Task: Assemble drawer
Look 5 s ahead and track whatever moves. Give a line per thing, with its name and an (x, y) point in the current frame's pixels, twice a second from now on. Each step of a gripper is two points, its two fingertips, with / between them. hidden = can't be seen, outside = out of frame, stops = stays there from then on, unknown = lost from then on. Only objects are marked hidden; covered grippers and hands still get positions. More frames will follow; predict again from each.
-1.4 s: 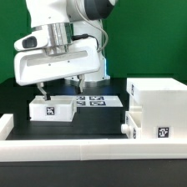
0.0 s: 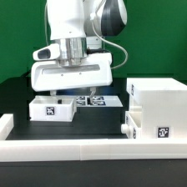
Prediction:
small white drawer with knob: (53, 108) (53, 108) (53, 109) (53, 109) (59, 108) (72, 106) (84, 105) (85, 106) (87, 106) (91, 107) (96, 106)
gripper: (61, 107)/(86, 105) (61, 108)/(86, 106) (61, 112)/(85, 110) (70, 111)/(75, 111) (75, 110)/(77, 110) (100, 104)/(101, 103) (100, 104)/(101, 104) (91, 104)/(93, 103) (89, 104)/(90, 104) (86, 105)/(86, 104) (91, 103)/(91, 102)

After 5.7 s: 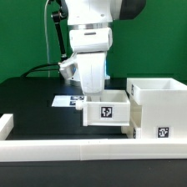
small white drawer with knob: (106, 108) (112, 111) (116, 111) (119, 111) (126, 111) (128, 111) (128, 111) (128, 111) (128, 111) (130, 110) (134, 110)
gripper: (96, 105)/(96, 105) (100, 108)/(100, 107) (102, 108)/(101, 108) (103, 108)/(103, 108) (112, 108)/(111, 107) (111, 105)/(109, 101) (112, 92)/(107, 85) (95, 104)/(92, 93) (89, 115)/(86, 103) (104, 119)/(100, 107) (113, 120)/(110, 107)

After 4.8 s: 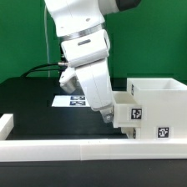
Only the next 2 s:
small white drawer with knob: (132, 110) (137, 110) (141, 110) (147, 110) (154, 110)
gripper: (109, 120)/(107, 107) (111, 120)/(108, 107) (117, 119)/(110, 107) (127, 120)/(120, 108) (132, 118)/(125, 106)

